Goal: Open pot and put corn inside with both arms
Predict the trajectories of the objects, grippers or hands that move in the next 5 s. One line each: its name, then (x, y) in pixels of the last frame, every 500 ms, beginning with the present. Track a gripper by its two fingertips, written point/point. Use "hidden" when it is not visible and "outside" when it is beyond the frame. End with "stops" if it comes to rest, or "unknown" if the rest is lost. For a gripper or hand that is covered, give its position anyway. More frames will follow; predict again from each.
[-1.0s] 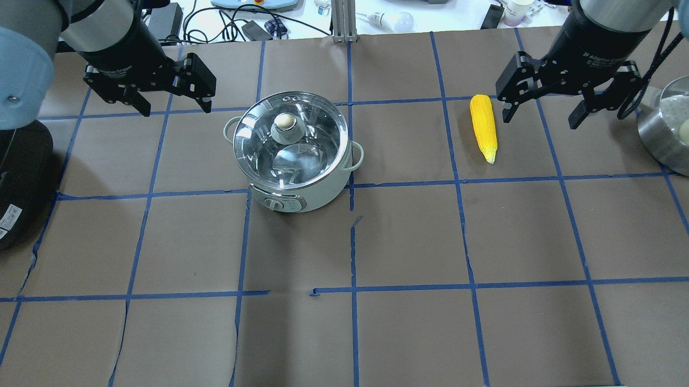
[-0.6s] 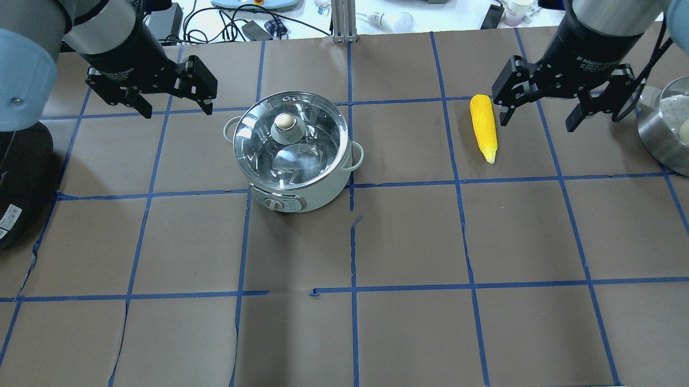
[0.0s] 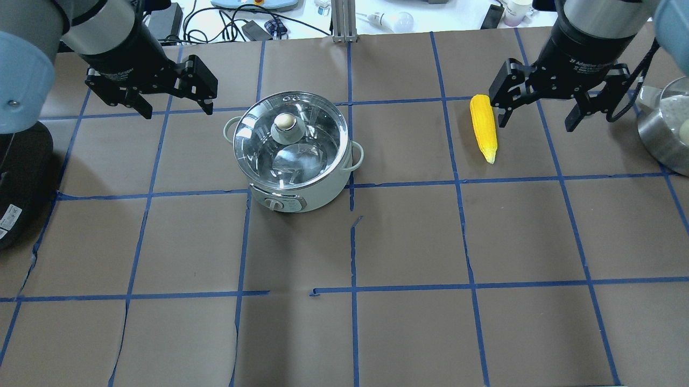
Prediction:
glass pot lid: (291, 140) (291, 140) (291, 140) (291, 140) (291, 140) (291, 140) (291, 140) (291, 140) (291, 140) (288, 138) (259, 121)
yellow corn cob: (484, 128) (484, 128) (484, 128) (484, 128) (484, 128) (484, 128) (484, 128) (484, 128) (484, 128) (485, 127) (489, 111)
robot's left gripper: (154, 114)/(209, 110) (153, 113)/(209, 109) (155, 114)/(210, 110) (160, 114)/(214, 110) (220, 106)/(270, 101) (256, 118)/(299, 113) (267, 123)/(307, 119) (271, 126)/(307, 123) (274, 129)/(305, 126) (278, 129)/(300, 127) (263, 114)/(287, 111)
robot's right gripper: (503, 123)/(565, 127) (500, 127)/(562, 129) (498, 128)/(559, 130) (499, 127)/(560, 128) (505, 118)/(563, 120) (498, 101)/(548, 105) (482, 98)/(523, 102) (472, 113)/(510, 115) (467, 127)/(503, 129) (472, 131)/(497, 132) (480, 122)/(493, 123)

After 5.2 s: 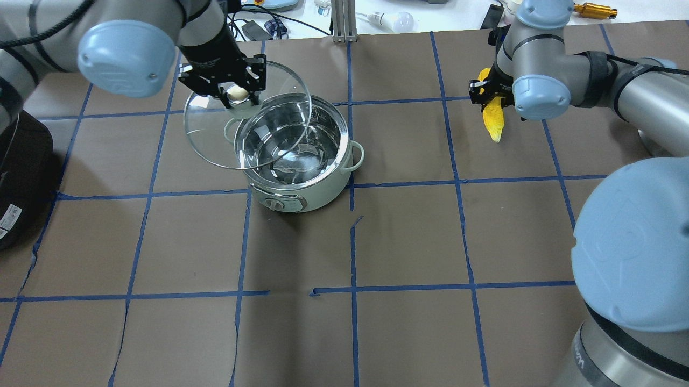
glass pot lid: (248, 114) (164, 122) (133, 154) (129, 175) (134, 183) (138, 183) stops
yellow corn cob: (491, 104) (451, 83) (362, 93) (309, 115) (296, 139) (300, 150) stops
robot's left gripper: (234, 105)/(258, 102) (144, 113)/(168, 109) (110, 146)/(131, 145) (112, 172)/(131, 171) (119, 177)/(138, 176) (124, 176)/(142, 175) (125, 176)/(144, 176) (119, 173)/(146, 172) (123, 140)/(162, 140) (149, 106)/(197, 105) (161, 105)/(215, 105)
robot's right gripper: (483, 110)/(496, 111) (441, 86)/(456, 86) (351, 88)/(367, 88) (296, 114)/(311, 114) (286, 137)/(309, 137) (283, 131)/(325, 131) (326, 104)/(372, 107) (408, 83)/(460, 88) (471, 101)/(527, 100) (482, 121)/(539, 120) (482, 126)/(540, 125)

